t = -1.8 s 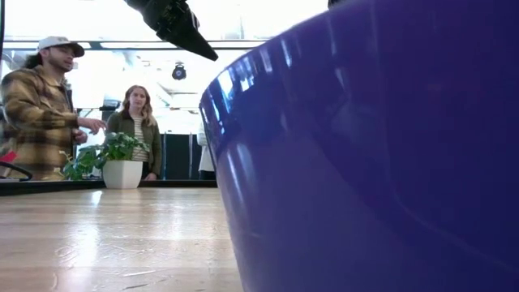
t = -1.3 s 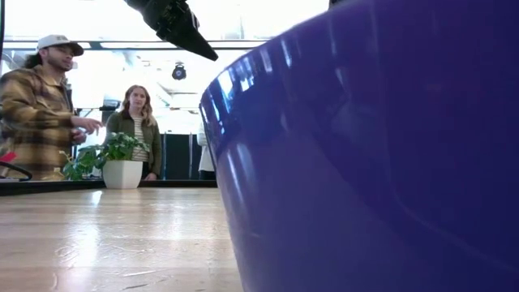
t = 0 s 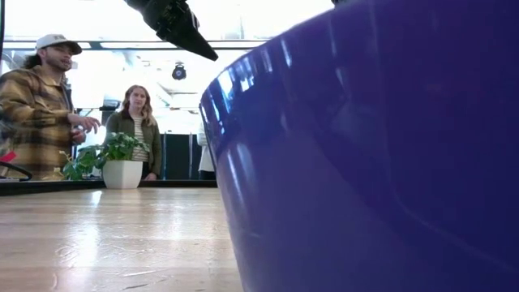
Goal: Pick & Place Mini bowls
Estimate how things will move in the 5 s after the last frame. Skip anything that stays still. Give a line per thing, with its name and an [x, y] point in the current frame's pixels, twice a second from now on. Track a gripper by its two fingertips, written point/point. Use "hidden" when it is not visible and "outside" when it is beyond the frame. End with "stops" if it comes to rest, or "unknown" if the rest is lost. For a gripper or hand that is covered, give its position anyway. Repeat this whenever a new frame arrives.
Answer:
robot's left gripper: [215, 55]/[214, 55] [215, 55]/[214, 55] [194, 65]/[191, 65] [87, 32]/[73, 27] outside outside outside outside [111, 69]/[110, 69] [230, 85]/[230, 85] [277, 126]/[277, 126]
robot's right gripper: [327, 93]/[330, 93] [331, 103]/[333, 103] [338, 70]/[340, 70] [354, 35]/[354, 37] [357, 27]/[356, 30] stops

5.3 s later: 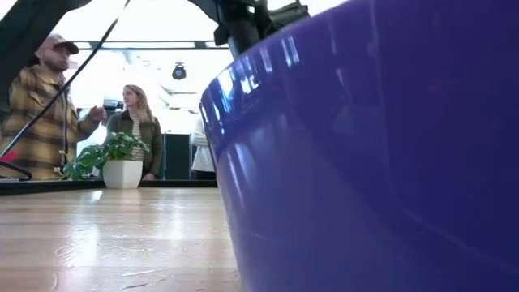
robot's left gripper: [285, 147]/[285, 147] [288, 164]/[288, 164] [289, 165]/[290, 164] [293, 126]/[294, 125] [256, 45]/[257, 44] [226, 27]/[225, 26] [223, 27]/[223, 26] stops
robot's right gripper: [356, 25]/[355, 28] [356, 25]/[355, 28] [356, 25]/[355, 28] [356, 25]/[355, 28] [360, 54]/[359, 56] [342, 86]/[341, 88] [326, 138]/[327, 139] [321, 176]/[324, 175] [321, 181]/[324, 180] [323, 194]/[325, 193] [324, 189]/[324, 189]

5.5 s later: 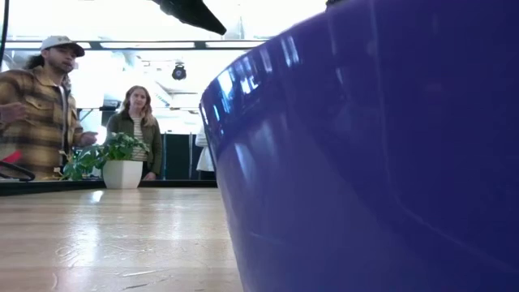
robot's left gripper: [223, 29]/[222, 29] [223, 29]/[222, 29] [223, 29]/[222, 28] [230, 17]/[231, 16] [228, 13]/[230, 12] [228, 13]/[230, 12] [228, 13]/[230, 12] [232, 11]/[233, 11] [231, 6]/[229, 5] outside outside
robot's right gripper: [324, 108]/[324, 108] [339, 58]/[339, 58] [367, 73]/[367, 73] [378, 83]/[378, 83] [381, 97]/[381, 97] [380, 104]/[380, 104] [376, 98]/[380, 98] [377, 69]/[380, 71] [380, 38]/[380, 40] [391, 10]/[391, 11] outside/[433, 0]

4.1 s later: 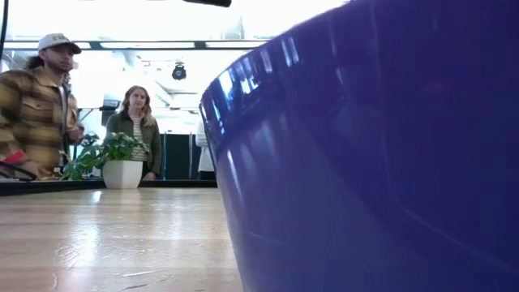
purple mini bowl: [389, 154] [389, 154] [389, 154] [389, 154] [389, 154] [389, 154] [395, 157] [404, 159] [428, 167] [424, 123] [412, 65]
robot's left gripper: [228, 1]/outside outside outside outside outside outside outside outside outside outside outside
robot's right gripper: [381, 36]/[381, 36] [395, 3]/[395, 3] [437, 6]/[437, 6] [390, 9]/[389, 9] [384, 79]/[378, 86] [386, 151]/[368, 156] [380, 184]/[368, 182] [380, 213]/[367, 208] [395, 253]/[392, 251] [360, 102]/[360, 102] [358, 37]/[358, 37]

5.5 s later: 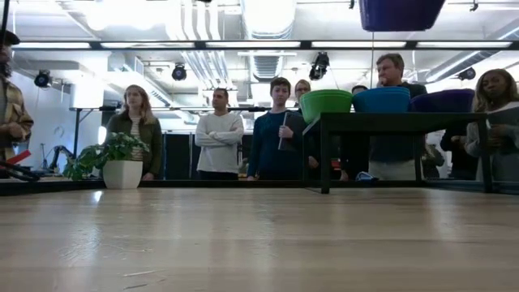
purple mini bowl: [401, 8] [418, 33] [431, 51] [438, 62] [442, 70] [441, 72] [440, 75] [440, 77] [440, 82] [442, 88] [443, 93]
robot's left gripper: outside [224, 4]/[222, 3] [224, 4]/[222, 3] [224, 4]/[222, 4] [224, 5]/[222, 4] stops
robot's right gripper: [396, 44]/[396, 44] [419, 57]/[419, 57] [434, 64]/[434, 64] [447, 72]/[447, 72] [450, 77]/[450, 77] [449, 80]/[449, 80] [447, 84]/[447, 84] [446, 84]/[446, 84] [443, 86]/[449, 82] stops

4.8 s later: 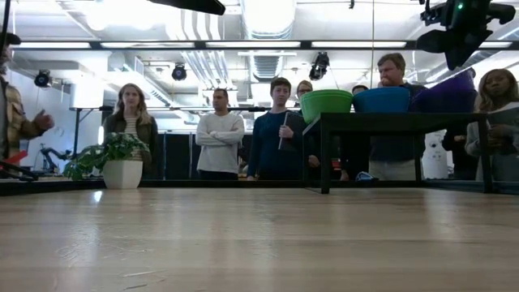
robot's left gripper: [222, 8]/[220, 7] [222, 8]/[220, 8] outside outside outside outside outside outside outside outside outside
robot's right gripper: [442, 83]/[448, 80] [439, 84]/[444, 82] [424, 76]/[424, 76] [410, 41]/[410, 41] outside outside outside outside outside outside outside

